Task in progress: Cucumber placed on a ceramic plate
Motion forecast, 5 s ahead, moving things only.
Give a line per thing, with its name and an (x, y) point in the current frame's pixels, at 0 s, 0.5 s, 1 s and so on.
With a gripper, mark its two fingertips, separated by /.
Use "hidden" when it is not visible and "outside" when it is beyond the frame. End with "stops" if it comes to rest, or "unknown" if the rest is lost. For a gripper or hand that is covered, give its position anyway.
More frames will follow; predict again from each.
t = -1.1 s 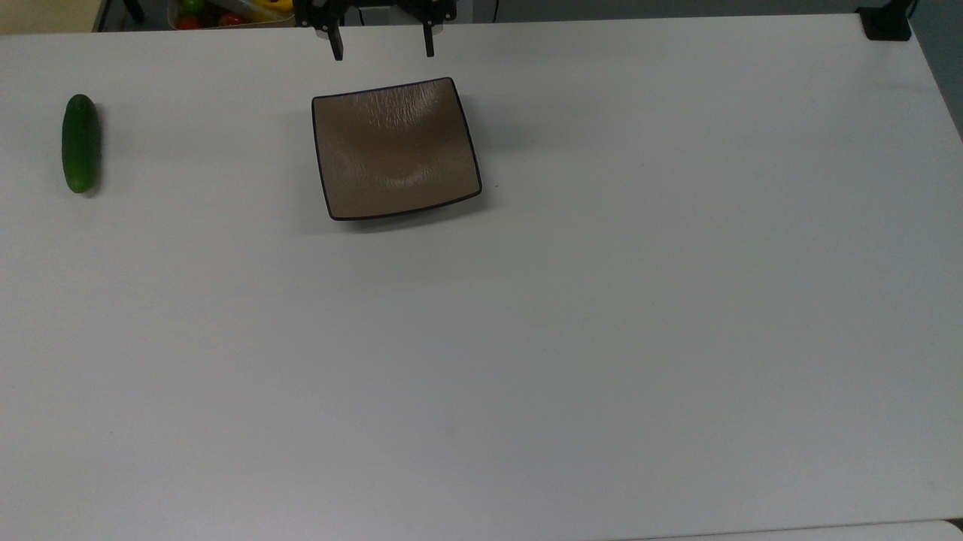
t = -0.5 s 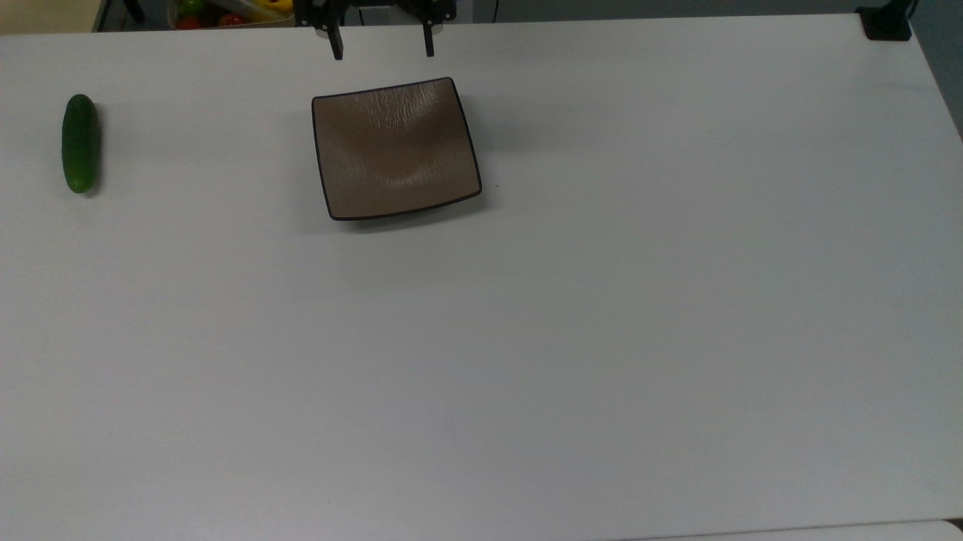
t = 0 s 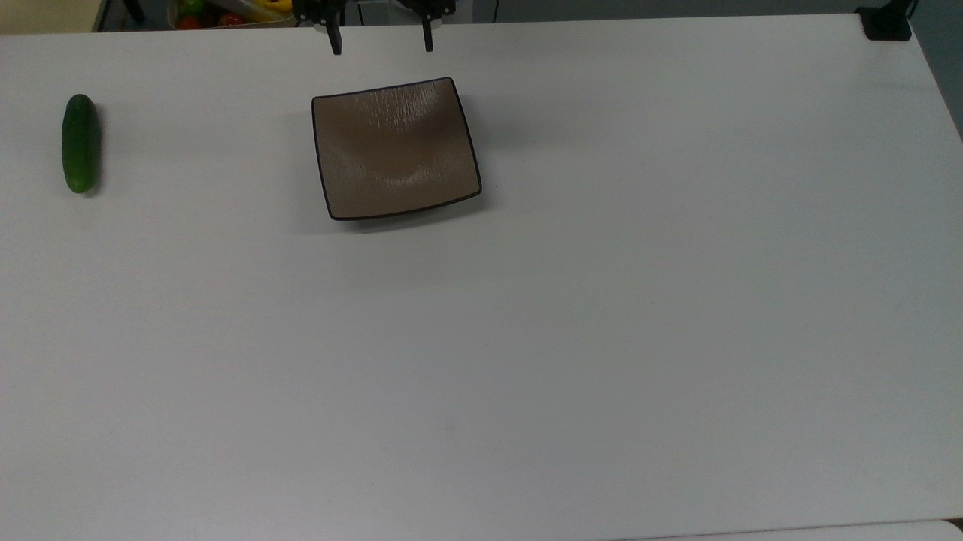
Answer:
green cucumber: (80, 144) (80, 144) (80, 144) (80, 144) (80, 144) (80, 144) (80, 144) (80, 144) (84, 144) (82, 142) (96, 97)
black robot gripper: (337, 53)/(429, 50) (304, 32)/(396, 24) (207, 17)/(299, 11) (32, 18)/(124, 29) (38, 78)/(121, 84) (43, 112)/(120, 119) (43, 134)/(117, 142) (54, 142)/(122, 148) (66, 146)/(116, 150) (67, 142)/(104, 147) (79, 98)/(120, 104)

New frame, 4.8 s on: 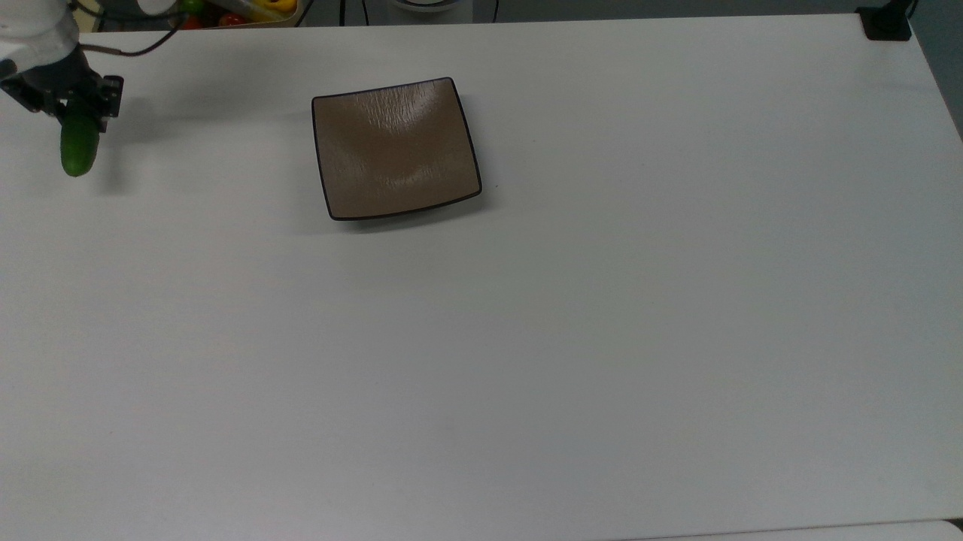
green cucumber: (80, 125) (121, 61) (212, 50) (306, 65) (372, 114) (392, 143) (399, 152) stops
black robot gripper: (65, 125)/(102, 131) (102, 64)/(147, 69) (192, 57)/(236, 54) (287, 71)/(327, 63) (353, 115)/(388, 106) (374, 145)/(409, 137) (366, 155)/(429, 141) (352, 102)/(428, 86) (338, 38)/(424, 23) (335, 12)/(423, 4) (316, 17)/(409, 14)

